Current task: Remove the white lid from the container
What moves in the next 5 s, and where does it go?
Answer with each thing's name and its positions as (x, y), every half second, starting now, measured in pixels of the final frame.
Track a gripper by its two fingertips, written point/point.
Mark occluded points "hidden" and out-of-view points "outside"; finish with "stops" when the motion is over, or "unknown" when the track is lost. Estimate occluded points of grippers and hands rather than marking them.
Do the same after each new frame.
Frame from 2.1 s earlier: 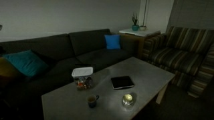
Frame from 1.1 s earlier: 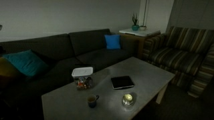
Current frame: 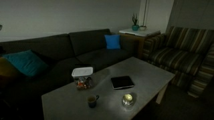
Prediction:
gripper: outside outside outside outside (38, 18)/(16, 13) (40, 16)/(19, 12) (44, 33)/(25, 29) (40, 49)/(20, 45) (48, 48)/(29, 44) (57, 53)/(41, 49) (58, 51)/(42, 47)

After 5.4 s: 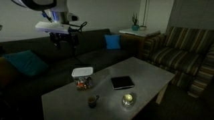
gripper: (75, 50)/(61, 49) (81, 57)/(71, 56) (82, 64)/(78, 63) (84, 68)/(83, 68) (83, 71)/(83, 71) (84, 71)/(84, 71) (84, 71)/(84, 71) (84, 72)/(84, 72) (84, 68)/(84, 68) (82, 63)/(80, 63) (85, 68)/(77, 67)

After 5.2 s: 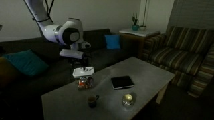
white lid: (83, 72) (83, 72) (84, 71) (85, 71) (85, 71) (87, 66) (90, 60) (95, 64) (95, 77) (92, 88) (92, 91)
gripper: (84, 69)/(75, 68) (87, 70)/(77, 68) (89, 70)/(79, 68) (90, 69)/(83, 68) (90, 69)/(85, 68) (91, 65)/(86, 64) (93, 56)/(89, 55) (101, 59)/(96, 59) (100, 75)/(95, 73) (96, 87)/(91, 85) (98, 89)/(94, 87)

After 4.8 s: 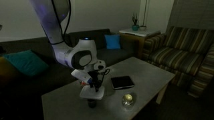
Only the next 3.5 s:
white lid: (92, 92) (91, 89) (90, 86) (89, 89) (88, 92) stops
gripper: (97, 90)/(92, 88) (98, 87)/(94, 84) (97, 85)/(93, 82) (90, 82)/(86, 79) (90, 83)/(85, 81) (88, 84)/(82, 82) (88, 78)/(82, 77) (87, 74)/(80, 73)

